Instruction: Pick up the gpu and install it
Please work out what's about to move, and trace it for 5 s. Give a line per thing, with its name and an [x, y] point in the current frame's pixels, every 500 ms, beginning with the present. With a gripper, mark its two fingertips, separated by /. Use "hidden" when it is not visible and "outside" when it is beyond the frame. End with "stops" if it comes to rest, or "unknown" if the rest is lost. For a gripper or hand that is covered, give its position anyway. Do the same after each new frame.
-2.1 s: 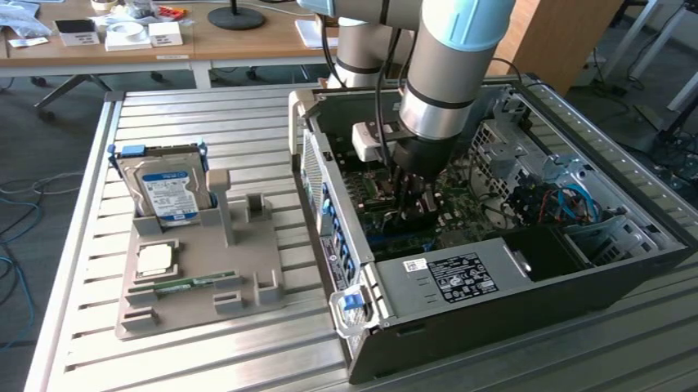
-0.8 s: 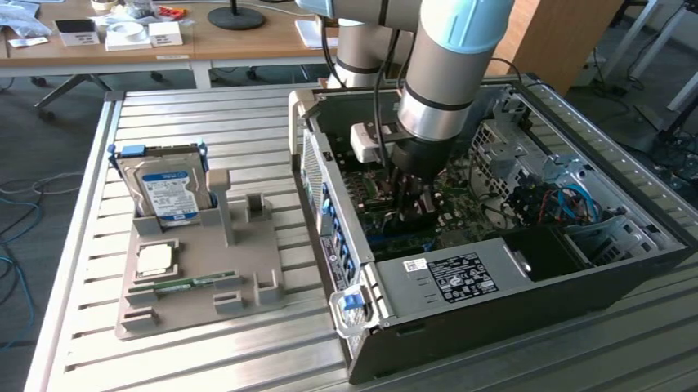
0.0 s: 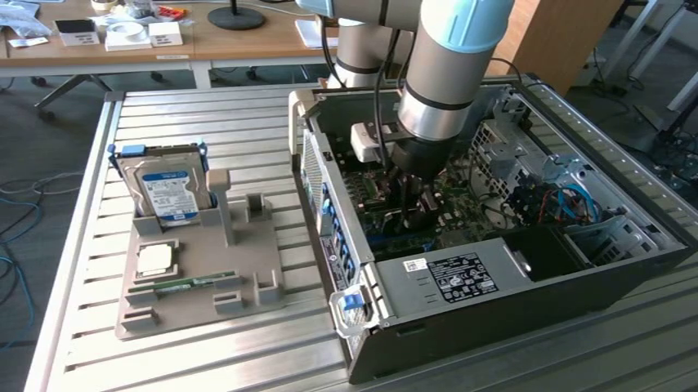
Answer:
gripper: [392, 208]/[401, 230] [391, 206]/[402, 231] [392, 202]/[403, 227] [394, 196]/[405, 221] [396, 190]/[408, 215] [397, 184]/[409, 209] stops

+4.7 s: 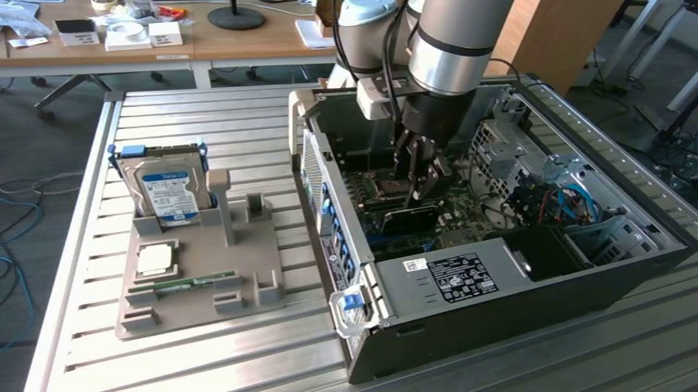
gripper: [398, 180]/[411, 205] [398, 180]/[411, 205] [401, 186]/[407, 200] [403, 192]/[404, 195] [404, 193]/[404, 194] [403, 195]/[403, 196] [402, 199]/[402, 199] [402, 198]/[402, 198] [401, 200]/[401, 200] stops

